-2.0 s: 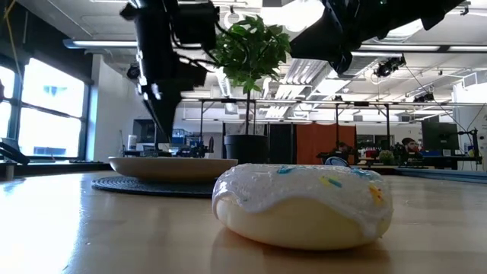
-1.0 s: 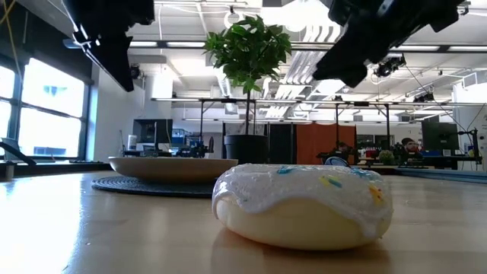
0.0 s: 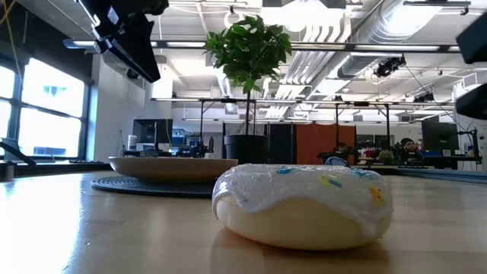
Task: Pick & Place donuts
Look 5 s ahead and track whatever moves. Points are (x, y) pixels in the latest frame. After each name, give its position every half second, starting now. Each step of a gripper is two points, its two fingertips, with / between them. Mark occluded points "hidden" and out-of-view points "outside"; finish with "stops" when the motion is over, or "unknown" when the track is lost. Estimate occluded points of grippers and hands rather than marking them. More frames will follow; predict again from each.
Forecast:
pink donut with drizzle: hidden hidden hidden (308, 77) (227, 119) (209, 149) (201, 153) stops
robot's left gripper: (156, 79)/(160, 77) (153, 81)/(157, 79) (161, 72)/(164, 66) (193, 43)/(198, 33) (197, 39)/(202, 28) (198, 39)/(202, 28) (197, 40)/(200, 29) (197, 40)/(200, 29) (212, 39)/(215, 28) (248, 103)/(251, 86) (259, 177)/(265, 166)
robot's right gripper: outside outside outside (314, 76)/(314, 76) (226, 118)/(226, 118) (215, 151)/(217, 151) (206, 148)/(212, 149) (213, 112)/(220, 118) (302, 101)/(300, 111) (353, 100)/(346, 112) (373, 90)/(363, 103)

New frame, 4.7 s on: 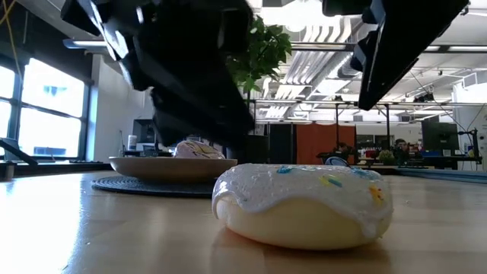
white iced donut with sprinkles: (302, 206) (299, 200) (301, 205) (304, 206) (305, 207) (305, 207) (305, 207) (302, 201) (206, 143) (144, 129) (146, 143)
robot's left gripper: (245, 143)/(249, 127) (254, 199)/(259, 193) (252, 181)/(252, 181) (258, 161)/(258, 160) (281, 152)/(281, 151) (294, 139)/(295, 138) (285, 149)/(292, 133) (278, 202)/(285, 195) (223, 114)/(223, 113) (158, 95)/(158, 95) (155, 133)/(155, 133)
robot's right gripper: (373, 95)/(363, 108) (361, 85)/(355, 98) (357, 85)/(352, 97) (355, 83)/(350, 95) (351, 80)/(347, 93) (347, 80)/(344, 92) (346, 80)/(342, 92) (346, 80)/(342, 92) (345, 79)/(342, 91) stops

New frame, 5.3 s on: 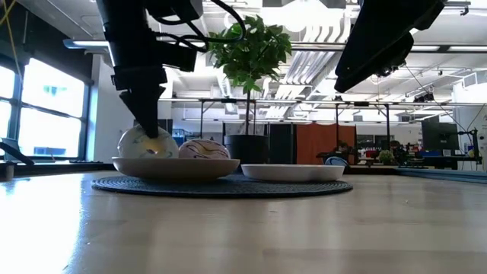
robot's left gripper: (156, 131)/(157, 134) (159, 127)/(160, 132) (164, 100)/(166, 100) outside (116, 30)/(113, 20) (127, 60)/(124, 52) (128, 78)/(124, 70) (127, 81)/(124, 75) stops
robot's right gripper: (342, 77)/(339, 89) (342, 77)/(339, 89) (346, 64)/(342, 79) outside (386, 1)/(378, 11) (397, 18)/(389, 26) (400, 36)/(393, 43) (404, 49)/(394, 56) (423, 40)/(404, 48) (433, 34)/(410, 41) (414, 46)/(399, 50)

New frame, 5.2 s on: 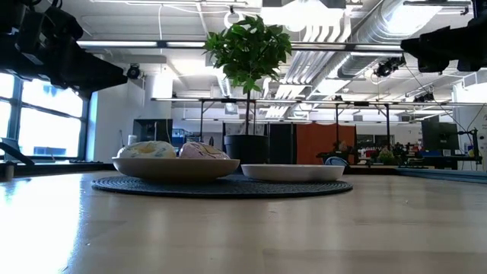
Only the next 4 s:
robot's right gripper: (420, 41)/(402, 45) (392, 56)/(383, 57) (381, 62)/(377, 69) stops

